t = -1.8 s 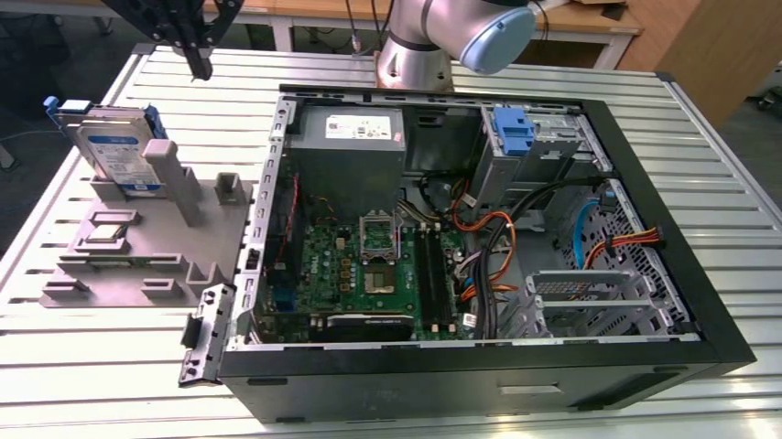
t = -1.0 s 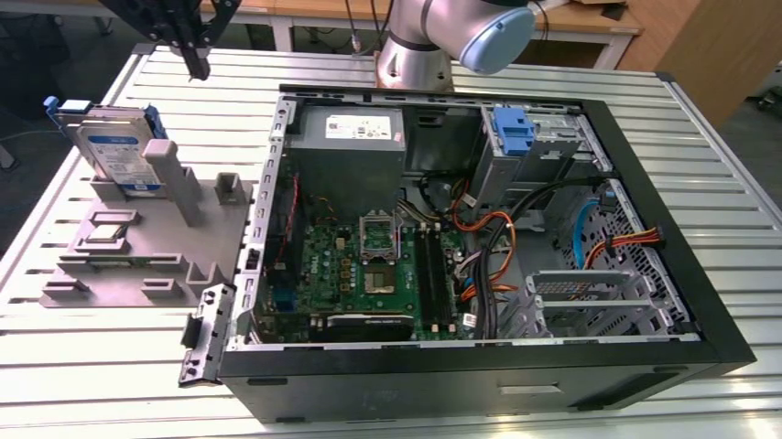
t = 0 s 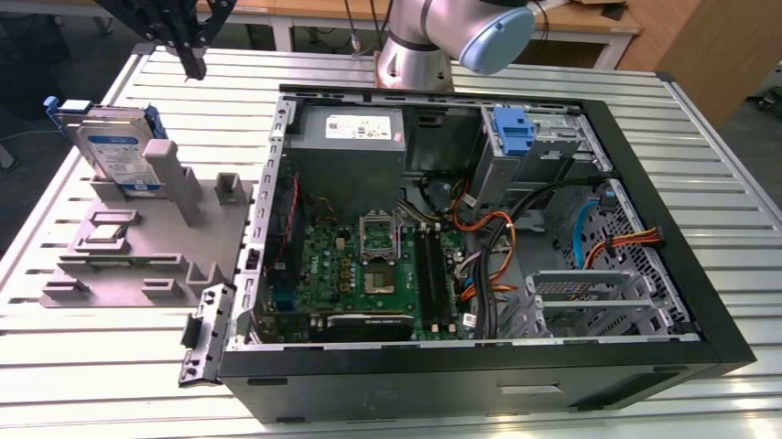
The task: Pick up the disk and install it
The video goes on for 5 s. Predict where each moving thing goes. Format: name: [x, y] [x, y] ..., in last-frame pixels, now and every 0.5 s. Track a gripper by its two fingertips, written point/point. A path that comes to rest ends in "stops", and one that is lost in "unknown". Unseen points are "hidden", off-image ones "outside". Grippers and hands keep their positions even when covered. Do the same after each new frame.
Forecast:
gripper: [201, 79]/[201, 79] [199, 79]/[199, 79] [198, 79]/[197, 79] [196, 79]/[196, 79] [194, 79]/[194, 79] [193, 79]/[193, 79] [191, 79]/[191, 79] [191, 79]/[191, 79] [189, 79]/[189, 79] [181, 79]/[181, 79] [163, 78]/[163, 78]

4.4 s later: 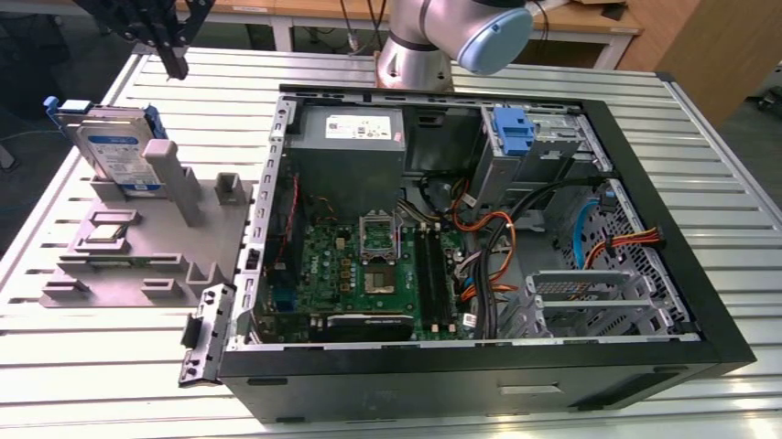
gripper: [184, 79]/[183, 79] [168, 78]/[168, 78] [149, 78]/[148, 78] [133, 78]/[133, 78] [119, 78]/[119, 78] [104, 80]/[104, 80] [89, 81]/[89, 81] [72, 84]/[72, 84] [62, 85]/[62, 85] stops

